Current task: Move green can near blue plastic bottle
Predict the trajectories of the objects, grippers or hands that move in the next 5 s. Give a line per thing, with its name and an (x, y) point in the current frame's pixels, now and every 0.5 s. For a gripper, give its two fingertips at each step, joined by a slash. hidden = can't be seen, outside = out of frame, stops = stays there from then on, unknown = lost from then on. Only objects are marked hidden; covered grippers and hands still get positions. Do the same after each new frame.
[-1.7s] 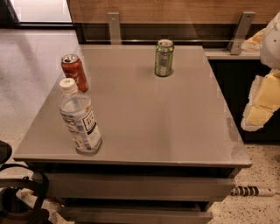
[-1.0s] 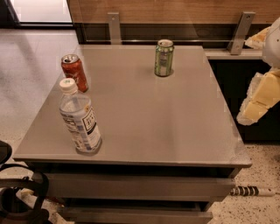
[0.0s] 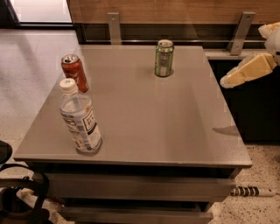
robot gripper: (223, 83)/(259, 30) (216, 79)/(251, 29) (209, 75)/(242, 27) (198, 70)/(228, 26) (185, 66)/(210, 29) (178, 66)/(205, 33) (170, 65)/(198, 35) (164, 65)/(192, 38) (160, 67)/(187, 43) (155, 66)/(182, 43) (152, 65)/(176, 43)

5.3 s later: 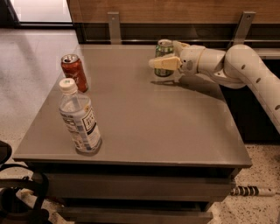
green can: (164, 58) (163, 58) (161, 59) (161, 57) (160, 56) (163, 51) (164, 53) (155, 79) (142, 102) (131, 113) (126, 118)
robot gripper: (150, 63)/(171, 43) (152, 58)/(158, 48) (151, 56)/(156, 49) (151, 55)/(156, 47) (150, 54)/(155, 45) (152, 49)/(157, 40) (151, 53)/(157, 42) (142, 79)/(148, 65) (128, 104)/(134, 87) (117, 116)/(123, 98) (112, 120)/(119, 102)

